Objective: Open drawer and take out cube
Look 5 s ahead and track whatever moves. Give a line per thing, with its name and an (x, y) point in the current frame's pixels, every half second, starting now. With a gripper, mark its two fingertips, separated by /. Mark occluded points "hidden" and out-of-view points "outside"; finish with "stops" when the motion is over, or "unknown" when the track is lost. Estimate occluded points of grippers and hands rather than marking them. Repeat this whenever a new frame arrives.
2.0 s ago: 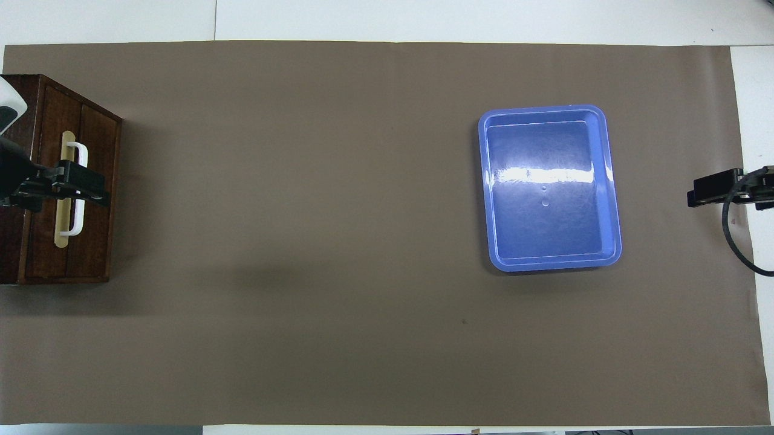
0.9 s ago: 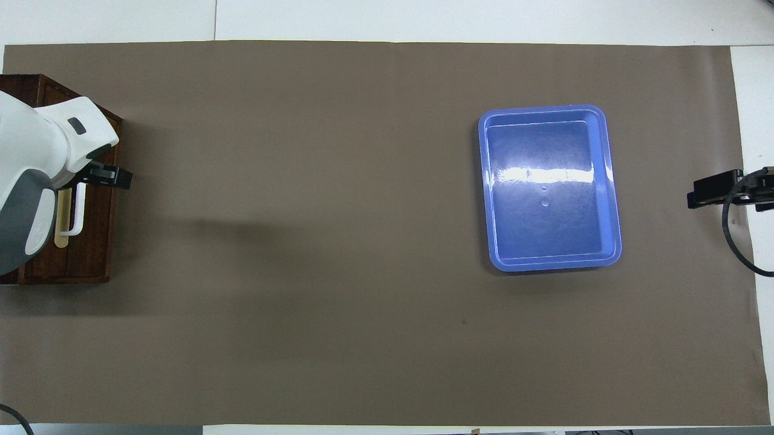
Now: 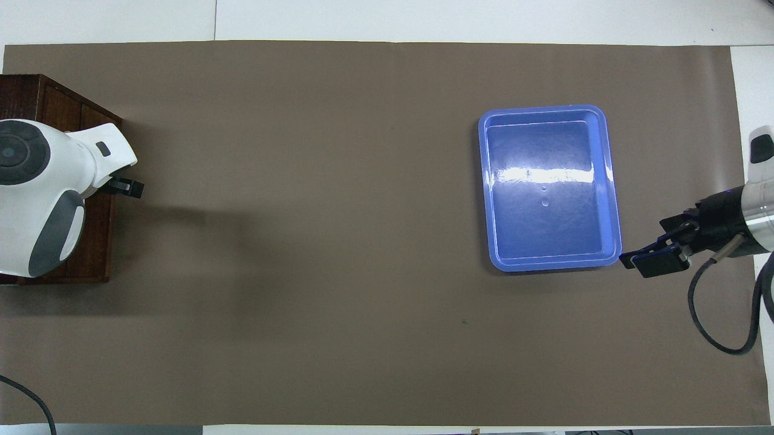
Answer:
wooden drawer with white handle: (58, 184) (67, 183) (84, 182) (98, 181) stops
robot's left gripper: (126, 186)/(71, 173) (157, 183)/(104, 173) (201, 181)/(150, 176) (226, 181)/(176, 180) (233, 172)/(180, 174) (136, 128)/(85, 159) (92, 141)/(62, 188) (76, 153)/(54, 201) (79, 158)/(66, 206) (86, 170)/(80, 198) (63, 157)/(56, 187)
robot's right gripper: (663, 227)/(626, 259) (566, 218)/(549, 270) (487, 245)/(489, 304) (437, 239)/(447, 292) (420, 233)/(432, 286) (398, 234)/(410, 289) (375, 221)/(387, 274) (370, 223)/(382, 275) (360, 225)/(371, 278) (350, 223)/(360, 276) (350, 221)/(359, 275)

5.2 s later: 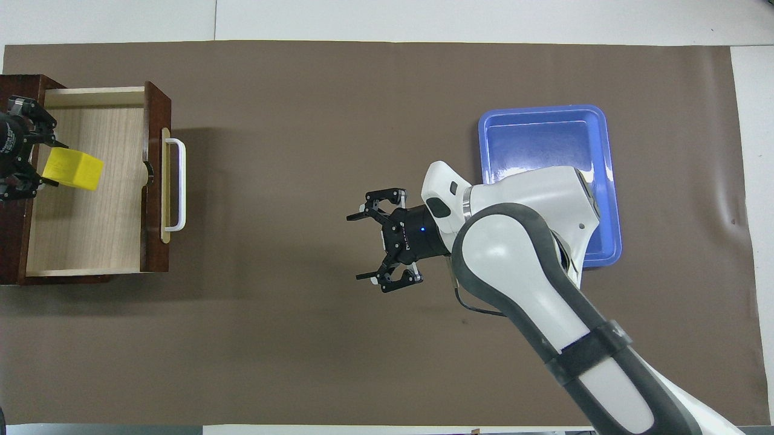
yellow cube: (73, 169) (203, 179) (280, 224) (287, 236) (291, 238) (296, 240) (298, 240) (297, 240) (295, 237) (318, 223) (385, 187)
robot's left gripper: (59, 148)/(50, 179) (176, 158)/(175, 190) (262, 208)/(264, 239) (267, 222)/(270, 252) (267, 222)/(270, 253) (276, 225)/(279, 256) (276, 226)/(279, 256) (276, 225)/(280, 256) (260, 206)/(265, 259) (203, 176)/(203, 226) (159, 156)/(157, 204)
robot's right gripper: (350, 220)/(359, 273) (339, 225)/(347, 279) (322, 231)/(331, 283) (312, 225)/(321, 276) (304, 225)/(311, 277) (296, 218)/(302, 271) (293, 225)/(296, 259) (293, 225)/(295, 256) (291, 223)/(293, 254) (301, 216)/(303, 247) (382, 174)/(384, 204)

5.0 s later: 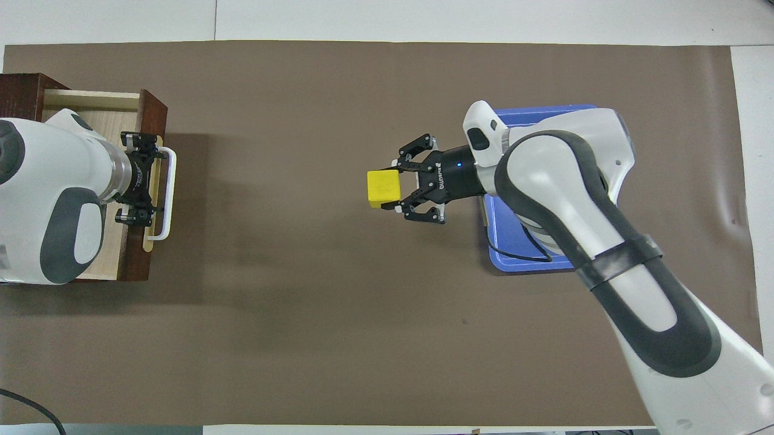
wooden drawer with white handle: (93, 185) (62, 185) stops
yellow cube: (383, 187) (498, 169) (530, 170) (523, 164) (511, 162) stops
robot's left gripper: (159, 156)/(157, 204) (76, 150)/(71, 199) (64, 148)/(56, 198) (87, 156)/(48, 204) (105, 197)/(40, 215) (101, 204)/(36, 214) (106, 201)/(41, 210) stops
robot's right gripper: (380, 175)/(382, 204) (499, 158)/(499, 185) (527, 159)/(527, 184) (518, 153)/(520, 177) (504, 151)/(508, 175) (504, 148)/(507, 175) (508, 136)/(513, 178) (525, 133)/(529, 178) (577, 134)/(574, 185) (652, 156)/(623, 200) (733, 204)/(673, 222)

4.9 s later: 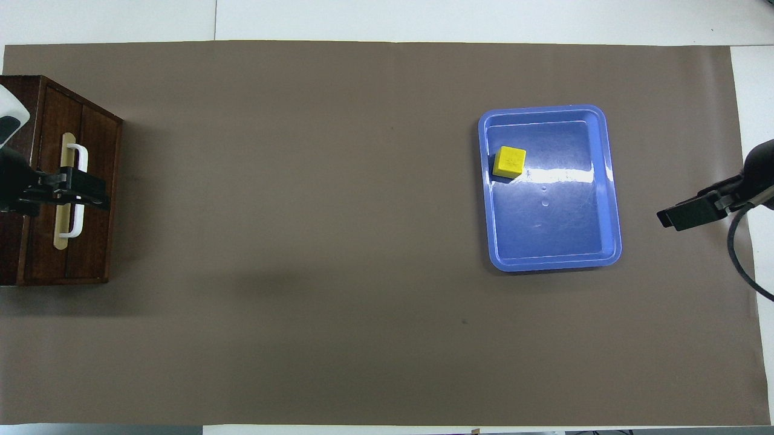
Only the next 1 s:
robot's right gripper: (719, 191)/(665, 217) (744, 221)/(676, 222) (745, 199)/(678, 202)

